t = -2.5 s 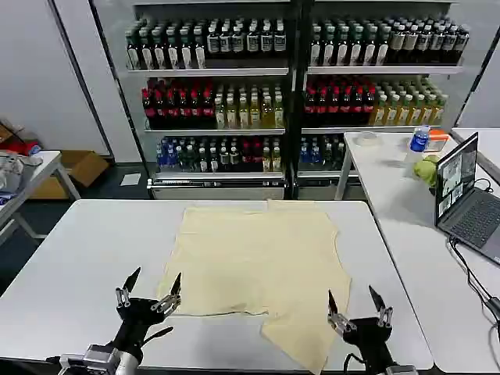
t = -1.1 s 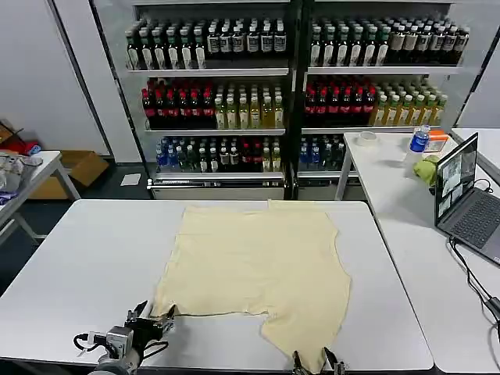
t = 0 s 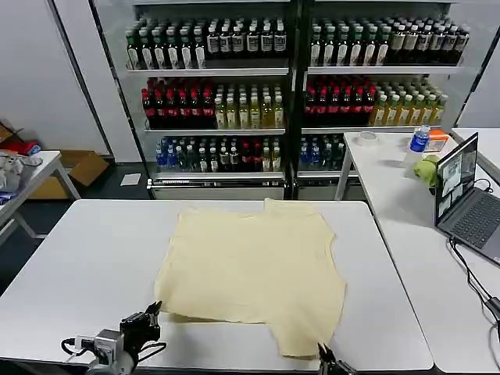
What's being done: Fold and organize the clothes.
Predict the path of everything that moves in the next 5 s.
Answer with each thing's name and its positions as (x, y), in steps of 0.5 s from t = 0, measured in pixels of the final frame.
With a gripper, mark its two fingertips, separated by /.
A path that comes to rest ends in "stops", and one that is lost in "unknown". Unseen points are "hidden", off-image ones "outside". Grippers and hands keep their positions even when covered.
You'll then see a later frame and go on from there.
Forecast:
pale yellow T-shirt: (257, 270) (255, 263) (253, 256) (252, 251) (252, 250) (252, 249) (252, 249) (251, 249) (248, 249) (248, 253) (252, 266)
robot's left gripper: (160, 303)/(160, 303) (159, 296)/(159, 296) (166, 285)/(166, 285) (171, 266)/(171, 266) (163, 258)/(188, 264) (159, 264)/(185, 269) (157, 276)/(183, 280) (171, 281)/(171, 281) (170, 282)/(170, 282) (168, 284)/(169, 284) (167, 298)/(167, 298)
robot's right gripper: (322, 332)/(322, 332) (330, 300)/(330, 300) (326, 266)/(326, 266) (319, 249)/(319, 249) (301, 254)/(327, 245) (310, 263)/(337, 256) (328, 282)/(356, 280) (329, 288)/(346, 287) (331, 287)/(331, 287) (334, 291)/(334, 291) (345, 308)/(345, 308)

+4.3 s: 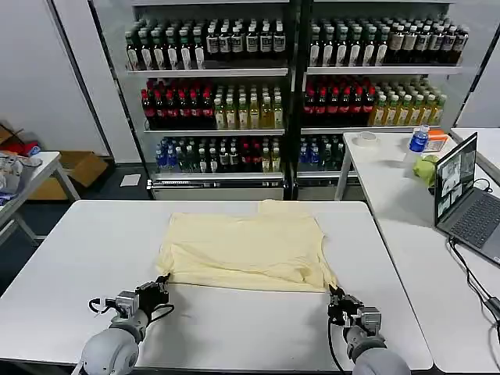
pale yellow T-shirt: (246, 248) (250, 261) (254, 275) (256, 291) (254, 295) stops
robot's left gripper: (169, 282)/(169, 282) (168, 291)/(168, 291) (163, 309)/(164, 310) (147, 329)/(177, 335) (128, 327)/(159, 334) (121, 293)/(151, 297) (138, 259)/(165, 262) (158, 245)/(182, 248) (163, 246)/(186, 249) (177, 252)/(177, 252) (179, 254)/(179, 254)
robot's right gripper: (332, 288)/(332, 288) (340, 300)/(340, 300) (349, 324)/(349, 324) (340, 337)/(372, 331) (347, 316)/(380, 311) (334, 277)/(365, 273) (312, 239)/(338, 236) (299, 223)/(322, 222) (288, 219)/(310, 219) (296, 225)/(296, 225) (297, 226)/(297, 226)

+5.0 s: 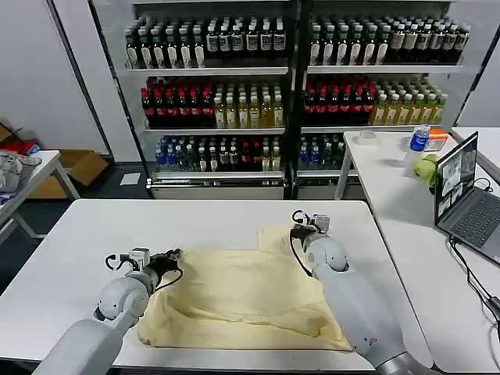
robot's left gripper: (179, 254)/(179, 254) (175, 249)/(175, 249) (169, 247)/(169, 247) (166, 255)/(166, 255) (170, 265)/(170, 265) stops
robot's right gripper: (297, 226)/(297, 226) (303, 217)/(303, 217) (311, 214)/(311, 214) (324, 236)/(324, 236) (317, 246)/(343, 246) (311, 237)/(335, 241) (296, 237)/(319, 242) (303, 240)/(303, 240) (304, 237)/(304, 237) (308, 229)/(308, 229) (319, 230)/(319, 230)

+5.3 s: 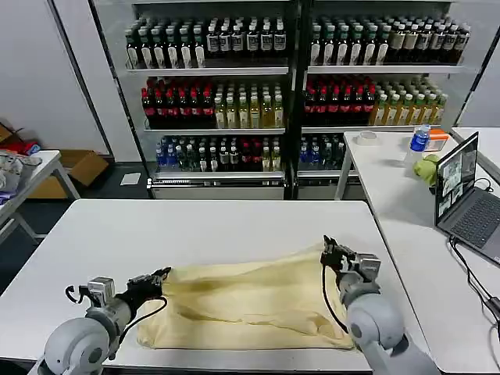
pale yellow T-shirt: (250, 304) (246, 312) (245, 314) (245, 314) (245, 314) (246, 314) (236, 312) (209, 307) (183, 302) (177, 300) (194, 301)
robot's left gripper: (170, 271)/(170, 271) (168, 283)/(169, 283) (153, 291)/(178, 295) (143, 284)/(170, 287) (144, 304)/(171, 301) (161, 310)/(161, 310) (160, 308)/(160, 307) (112, 287)/(113, 287) (72, 268)/(72, 268) (133, 265)/(134, 265) (190, 271)/(191, 271)
robot's right gripper: (325, 239)/(325, 239) (325, 265)/(325, 265) (309, 284)/(336, 283) (316, 288)/(344, 287) (327, 289)/(357, 288) (333, 287)/(364, 287) (334, 286)/(365, 286) (335, 281)/(367, 280) stops

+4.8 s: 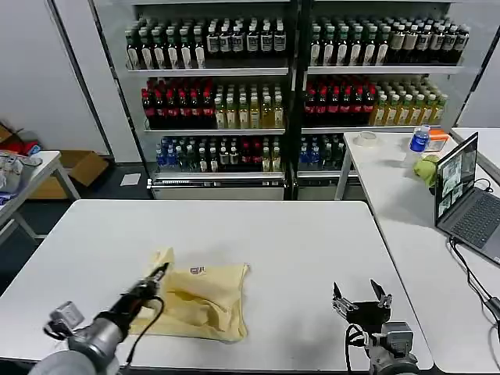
pale yellow T-shirt: (193, 300) (195, 302) (197, 302) (197, 302) (197, 302) (197, 302) (198, 302) (199, 302) (201, 302) (190, 300) (111, 277)
robot's left gripper: (171, 268)/(171, 267) (202, 281)/(221, 272) (218, 286)/(237, 278) (189, 285)/(207, 276) (140, 289)/(160, 279) (139, 293)/(158, 283) (151, 295)/(170, 286) (170, 290)/(170, 290) (171, 286)/(172, 286) (163, 279)/(164, 279) (82, 249)/(82, 249)
robot's right gripper: (333, 282)/(364, 279) (332, 281)/(363, 277) (330, 279)/(360, 276) (326, 278)/(357, 275) (328, 273)/(359, 271) (331, 272)/(361, 270) (332, 273)/(362, 270) (333, 274)/(364, 272) (333, 276)/(364, 273) (334, 273)/(365, 271) (328, 269)/(359, 267)

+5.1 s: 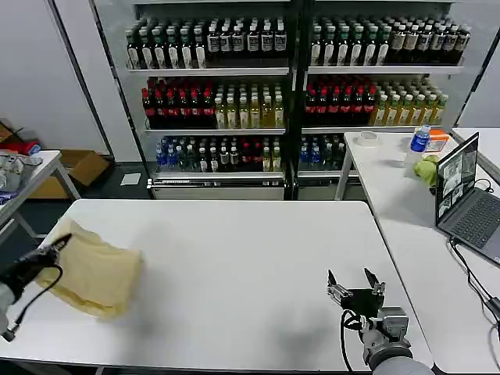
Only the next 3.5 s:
pale yellow T-shirt: (91, 271) (102, 270) (151, 274) (202, 275) (224, 274) stops
robot's left gripper: (70, 238)/(70, 238) (111, 254)/(112, 254) (186, 263)/(187, 263) (237, 260)/(261, 263) (266, 257)/(291, 259) (220, 244)/(245, 246) (148, 250)/(177, 249) (122, 255)/(155, 253)
robot's right gripper: (328, 269)/(358, 267) (330, 273)/(361, 272) (334, 276)/(365, 275) (333, 273)/(364, 271) (333, 262)/(364, 260) (322, 249)/(353, 246) (320, 247)/(351, 244) (323, 250)/(356, 247)

